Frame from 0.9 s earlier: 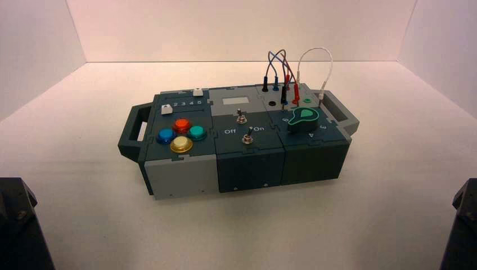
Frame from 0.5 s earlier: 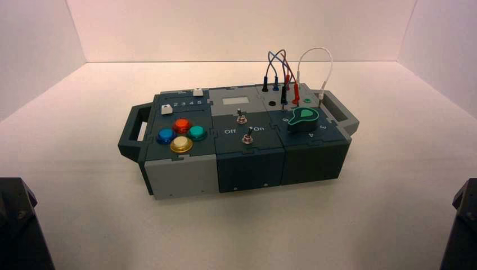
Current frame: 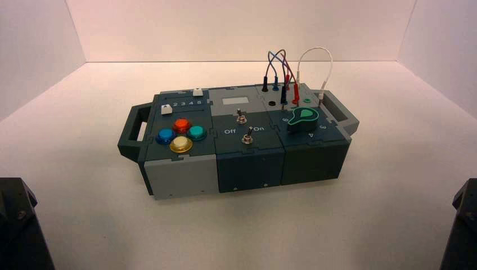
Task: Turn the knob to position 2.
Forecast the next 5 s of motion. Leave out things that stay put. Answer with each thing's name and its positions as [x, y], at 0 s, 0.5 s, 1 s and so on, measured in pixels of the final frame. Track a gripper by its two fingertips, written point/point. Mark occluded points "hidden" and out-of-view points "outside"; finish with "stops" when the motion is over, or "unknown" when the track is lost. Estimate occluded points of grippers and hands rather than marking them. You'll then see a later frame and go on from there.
robot's left gripper: outside outside [150, 31]/[150, 31] [153, 39]/[154, 39] [188, 35]/[188, 35] [199, 41]/[199, 41] stops
robot's right gripper: outside outside [339, 24]/[339, 24] [311, 53]/[312, 53] [311, 63]/[311, 63] [295, 101]/[295, 101] [283, 107]/[283, 107] [284, 113]/[284, 113] [285, 124]/[285, 124] [288, 127]/[288, 127] [294, 124]/[294, 124]

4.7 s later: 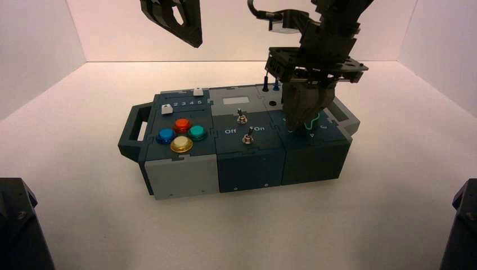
robot's right gripper: [290, 126]/[290, 126] [298, 129]/[298, 129] [305, 131]/[305, 131] [311, 129]/[311, 129] [319, 127]/[319, 127] [328, 122]/[328, 122] [328, 112]/[328, 112] [331, 108]/[331, 108] [332, 109]/[332, 109] [327, 107]/[327, 107] [324, 105]/[324, 105]

